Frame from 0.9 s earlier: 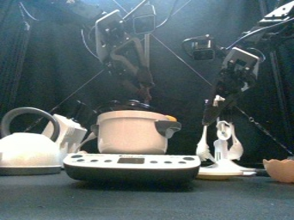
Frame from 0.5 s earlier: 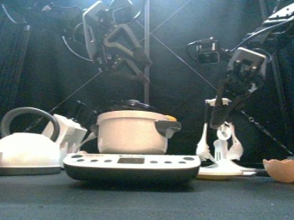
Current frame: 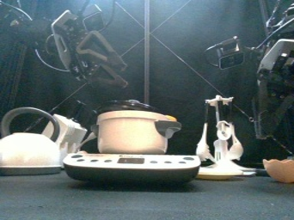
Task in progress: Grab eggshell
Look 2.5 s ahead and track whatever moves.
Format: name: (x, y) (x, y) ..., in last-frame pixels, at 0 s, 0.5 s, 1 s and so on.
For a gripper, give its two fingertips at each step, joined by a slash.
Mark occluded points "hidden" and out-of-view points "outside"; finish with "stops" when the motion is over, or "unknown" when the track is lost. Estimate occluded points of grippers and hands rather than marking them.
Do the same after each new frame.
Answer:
left gripper: (126, 67)/(127, 85) (108, 64)/(111, 81) (105, 72)/(107, 88) (104, 73)/(107, 89) (103, 76)/(105, 91) (103, 77)/(104, 93)
right gripper: (258, 138)/(264, 138) (276, 163)/(282, 164) (274, 164)/(282, 164) (269, 165)/(278, 165) (269, 166)/(278, 166) (270, 167)/(278, 167)

